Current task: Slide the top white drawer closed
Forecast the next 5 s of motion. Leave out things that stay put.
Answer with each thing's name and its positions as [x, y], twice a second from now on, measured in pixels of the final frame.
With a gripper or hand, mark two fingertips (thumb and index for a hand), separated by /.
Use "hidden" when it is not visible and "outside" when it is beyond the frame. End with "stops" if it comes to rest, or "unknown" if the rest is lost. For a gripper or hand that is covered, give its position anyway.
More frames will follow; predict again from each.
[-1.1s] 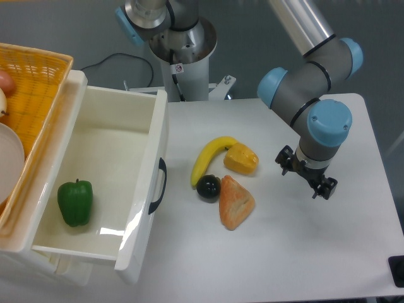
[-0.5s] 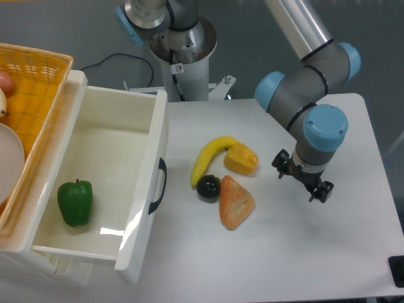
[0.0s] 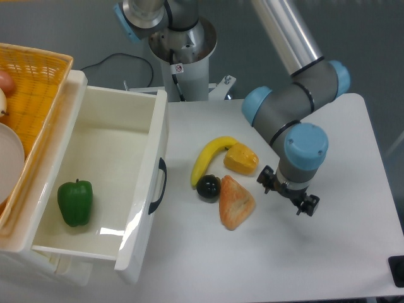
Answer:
white drawer with black handle: [101, 180] [101, 180] [101, 180] [101, 180] [101, 180] [101, 180] [101, 180] [100, 180] [96, 179] [89, 178] [83, 176]
green bell pepper: [75, 203] [75, 203] [75, 203] [75, 203] [75, 203] [75, 203] [75, 203] [75, 203] [71, 202] [66, 201] [60, 201]
gripper: [299, 210]/[270, 190] [286, 218]/[255, 201] [247, 212]/[215, 198] [203, 198]/[187, 191] [200, 192]/[192, 189] [189, 182]/[184, 180] [181, 178]/[176, 176] [173, 178]/[169, 176] [169, 175]/[165, 173] [161, 174]/[156, 172] [156, 172]/[152, 170]

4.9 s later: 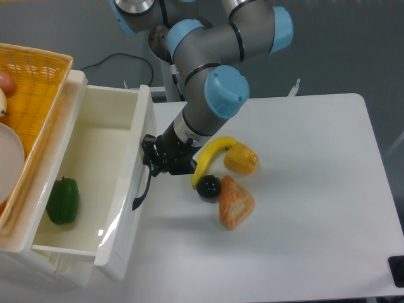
white drawer with black handle: [85, 177] [76, 175] [67, 174] [58, 173] [49, 171] [40, 171] [32, 170] [27, 169] [24, 168] [24, 168] [30, 170]
green bell pepper: [62, 201] [54, 200] [46, 198] [38, 197] [32, 196] hidden hidden hidden hidden hidden hidden
white drawer cabinet: [35, 183] [35, 183] [35, 183] [35, 183] [35, 183] [35, 183] [34, 183] [29, 182] [26, 181] stops
yellow wicker basket: [22, 126] [22, 126] [22, 126] [22, 126] [22, 126] [22, 126] [22, 126] [16, 125] [13, 124] stops
human hand: outside outside outside outside outside outside outside outside outside [96, 220]/[106, 207] [89, 183]/[100, 169]
gripper: [158, 173]/[153, 170] [151, 172]/[147, 169] [142, 170]/[137, 167] [134, 167]/[129, 164] [126, 166]/[121, 163] [118, 165]/[113, 162] [110, 164]/[104, 160] [101, 162]/[96, 158] [120, 169]/[107, 159] [202, 176]/[176, 163] [302, 167]/[265, 155]

